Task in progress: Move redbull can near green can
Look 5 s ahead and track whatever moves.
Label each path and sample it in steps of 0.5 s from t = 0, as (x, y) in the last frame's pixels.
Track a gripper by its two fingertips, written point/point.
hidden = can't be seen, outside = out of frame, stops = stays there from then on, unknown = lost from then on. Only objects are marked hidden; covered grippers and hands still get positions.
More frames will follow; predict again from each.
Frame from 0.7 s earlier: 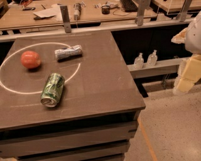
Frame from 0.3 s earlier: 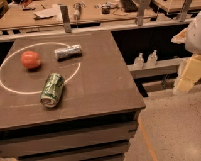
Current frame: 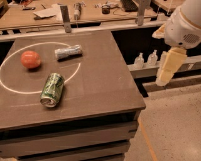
silver redbull can: (68, 53) (68, 53) (68, 53) (68, 53) (68, 53) (67, 54) (67, 56) (69, 56) (76, 53) (79, 56) (75, 65)
robot gripper: (160, 84)/(154, 36) (127, 65)/(117, 28) (105, 58)/(95, 26) (88, 56)/(80, 27) (80, 56)/(75, 35) (77, 57)/(74, 47) (75, 59)/(74, 52) (78, 60)/(76, 52) (85, 57)/(83, 49) (88, 60)/(86, 52) (84, 69)/(82, 61)

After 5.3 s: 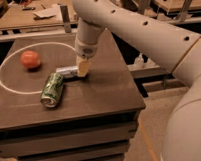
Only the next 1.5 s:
silver redbull can: (72, 72) (68, 77) stops
green can: (52, 90) (51, 95) (51, 96) (51, 96)
robot gripper: (81, 76)/(80, 67) (80, 85)/(77, 65) (81, 90)/(77, 58) (92, 85)/(85, 51)

